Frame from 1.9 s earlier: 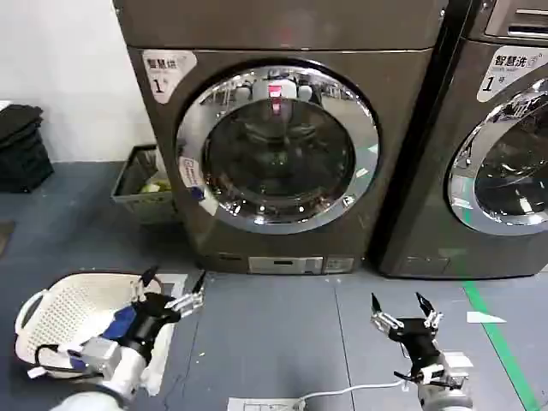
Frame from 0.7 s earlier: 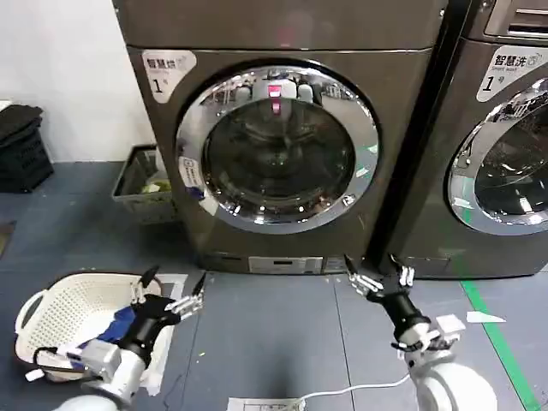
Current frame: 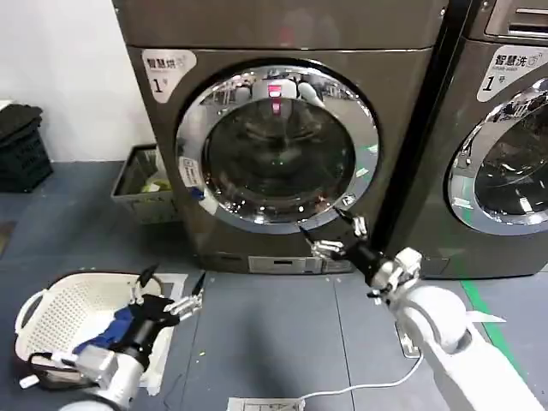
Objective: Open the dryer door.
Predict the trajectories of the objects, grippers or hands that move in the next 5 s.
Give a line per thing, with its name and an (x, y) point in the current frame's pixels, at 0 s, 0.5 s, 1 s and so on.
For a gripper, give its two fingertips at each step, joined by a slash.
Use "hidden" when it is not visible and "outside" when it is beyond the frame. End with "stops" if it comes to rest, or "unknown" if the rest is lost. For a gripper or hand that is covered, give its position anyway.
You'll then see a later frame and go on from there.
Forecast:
right gripper: (298, 225)/(334, 207) (278, 217)/(308, 194) (263, 211)/(292, 186) (247, 206)/(275, 180) (229, 202)/(258, 175) (211, 199)/(242, 173) (193, 196)/(226, 171) (187, 195)/(219, 170) (181, 194)/(211, 168) (178, 198)/(205, 170) (179, 204)/(203, 174)

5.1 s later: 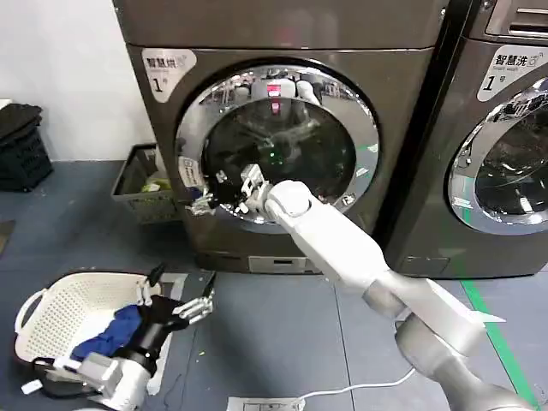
round chrome dryer door: (277, 149) (275, 153) (271, 159) (268, 169) (270, 178) (274, 186) (282, 195) (291, 203) (298, 209) (305, 215) (336, 231)
left gripper: (164, 264)/(216, 271) (162, 266)/(214, 271) (158, 265)/(209, 271) (135, 260)/(187, 269) (93, 234)/(140, 241) (116, 203)/(167, 228) (157, 189)/(194, 221) (203, 195)/(231, 238) (239, 198)/(255, 239) (276, 199)/(289, 245) (307, 202)/(325, 247)
right gripper: (180, 205)/(203, 175) (178, 218)/(199, 181) (168, 232)/(196, 193) (166, 253)/(196, 211) (172, 273)/(203, 223) (186, 293)/(213, 235) (209, 307)/(231, 245) (263, 298)/(280, 241) (346, 274)/(360, 229) (441, 277)/(479, 239) outside

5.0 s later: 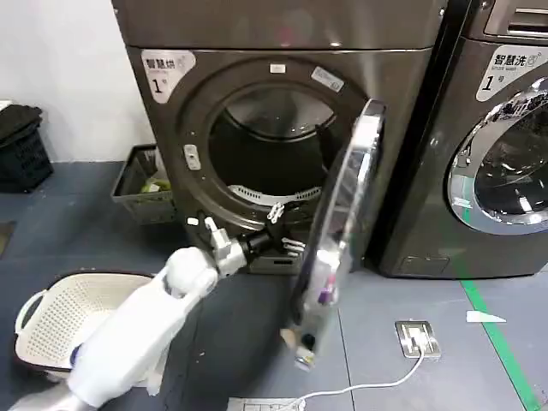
round chrome dryer door: (336, 231) (418, 243) (463, 241) (475, 225) (473, 205) (470, 199) stops
left gripper: (307, 202)/(325, 247) (343, 205)/(363, 246) (376, 203)/(400, 242) (401, 198)/(430, 234) (402, 195)/(437, 230) (393, 198)/(426, 235) (255, 190)/(299, 212) (152, 214)/(184, 212) (126, 231)/(154, 228) (105, 240)/(134, 233) (94, 251)/(125, 238)

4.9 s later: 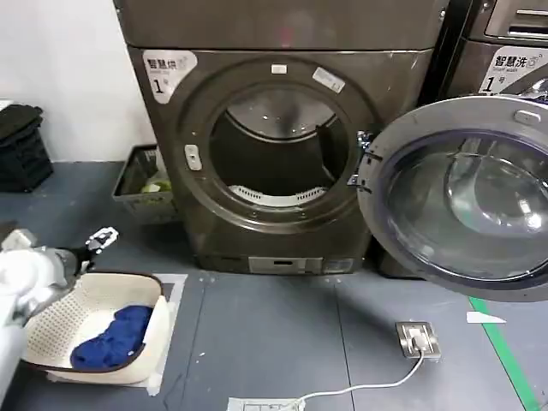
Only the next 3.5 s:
left gripper: (93, 241)/(123, 233) (97, 276)/(131, 253) (99, 295)/(134, 267) (101, 305)/(133, 276) (102, 310)/(132, 280) (105, 316)/(137, 287) (102, 321)/(135, 293) (100, 323)/(133, 295)

